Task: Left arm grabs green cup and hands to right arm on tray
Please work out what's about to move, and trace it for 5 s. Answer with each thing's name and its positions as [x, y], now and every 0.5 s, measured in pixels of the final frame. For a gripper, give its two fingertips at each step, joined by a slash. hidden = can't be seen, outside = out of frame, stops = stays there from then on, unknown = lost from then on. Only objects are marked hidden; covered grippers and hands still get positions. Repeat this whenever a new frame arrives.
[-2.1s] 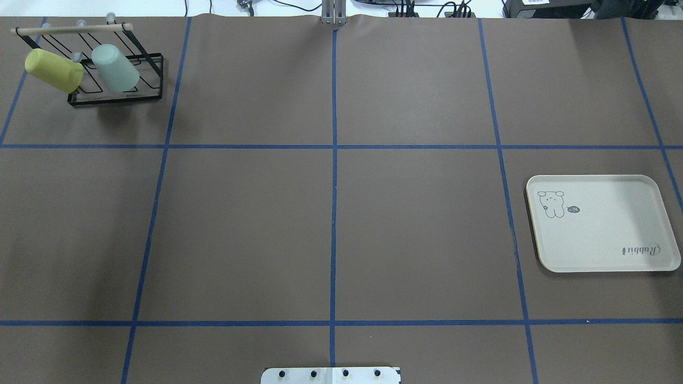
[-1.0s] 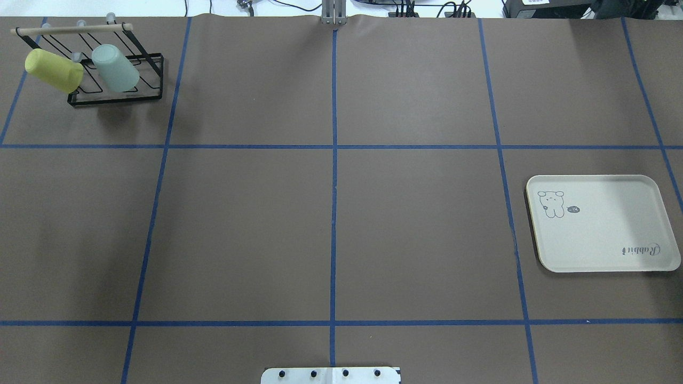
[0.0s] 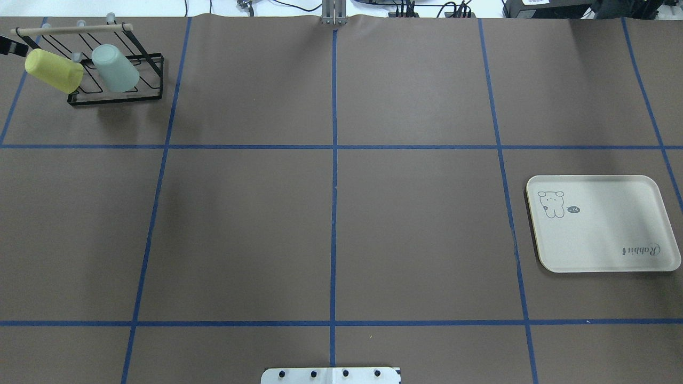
pale green cup: [115, 68] [115, 68] [115, 68] [115, 68] [115, 68] [116, 68] [116, 68] [116, 67] [111, 59] [95, 48] [79, 37]
robot's left gripper: outside/[33, 53] [73, 42]/[107, 55] [78, 34]/[115, 46] [95, 42]/[131, 54] [99, 49]/[134, 62] [98, 52]/[133, 65] [102, 56]/[131, 67] [103, 56]/[128, 66] [99, 47]/[125, 56] [70, 30]/[97, 38] [52, 18]/[83, 27]
robot's right gripper: outside [640, 75]/[679, 66] [629, 78]/[667, 70] stops

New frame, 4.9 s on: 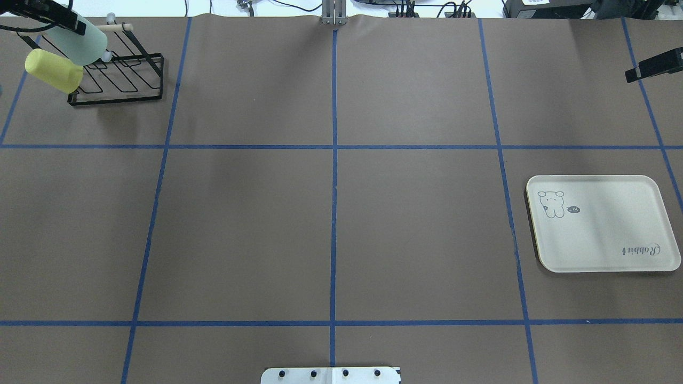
pale green cup: [78, 38] [96, 27] [149, 29] [204, 29] [254, 30] [284, 40] [306, 64] [319, 78] [328, 86] [332, 96] [340, 100]
robot's left gripper: [53, 19]/[83, 28] [71, 9]/[102, 14] [135, 19]/[163, 16] [193, 21]/[217, 8] [241, 29]/[263, 9] [267, 41]/[288, 16] [286, 67]/[308, 43] [305, 81]/[327, 57] [310, 87]/[332, 63] [312, 94]/[335, 71] [307, 99]/[334, 71]
robot's right gripper: [627, 77]/[665, 69] [601, 69]/[637, 66] [538, 50]/[569, 56] [483, 44]/[507, 59] [433, 46]/[445, 67] [394, 70]/[388, 93] [375, 67]/[359, 95] [369, 63]/[352, 92] [363, 62]/[348, 88] [356, 61]/[344, 83] [346, 68]/[342, 76]

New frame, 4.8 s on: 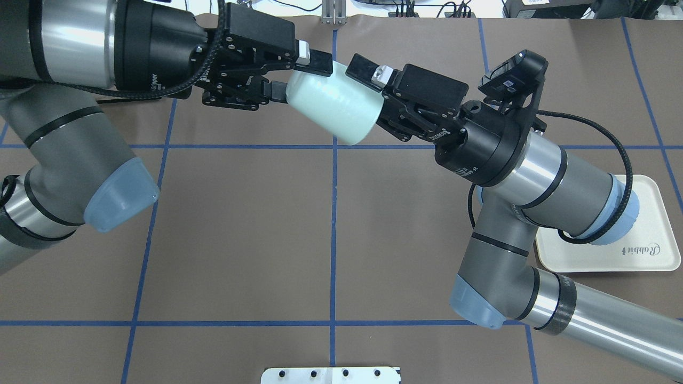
pale green cup: [335, 102] [347, 97] [363, 95] [380, 92] [419, 90] [519, 77] [596, 78] [662, 79] [677, 111] [658, 142] [619, 194]
robot's left gripper: [310, 98]/[335, 73] [301, 99]/[333, 69] [296, 90]/[327, 59] [289, 91]/[320, 64] [254, 88]/[286, 74] [158, 73]/[196, 72] [29, 62]/[70, 73] outside outside outside outside
robot's right gripper: [351, 63]/[342, 81] [345, 71]/[344, 72] [359, 73]/[358, 75] [374, 73]/[374, 74] [414, 79]/[415, 80] [497, 69]/[498, 70] [585, 72]/[587, 72] [642, 88]/[644, 87] [662, 111]/[663, 110] [630, 157]/[632, 157] [596, 199]/[598, 199]

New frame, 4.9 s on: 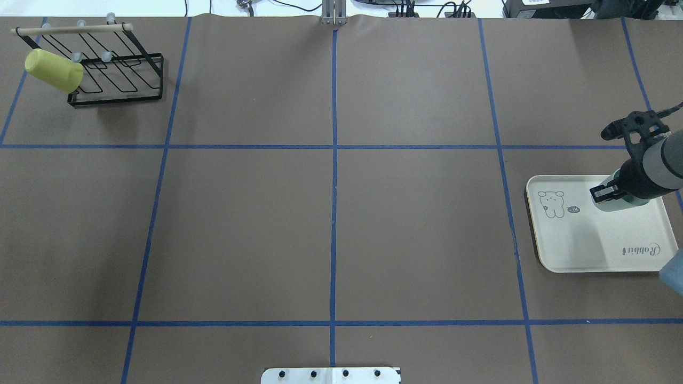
pale green cup: [621, 192] [603, 208] stops
robot's right gripper: [599, 196]/[600, 195] [585, 214]/[589, 212] [577, 199]/[612, 188] [630, 149]/[675, 137] outside outside outside stops

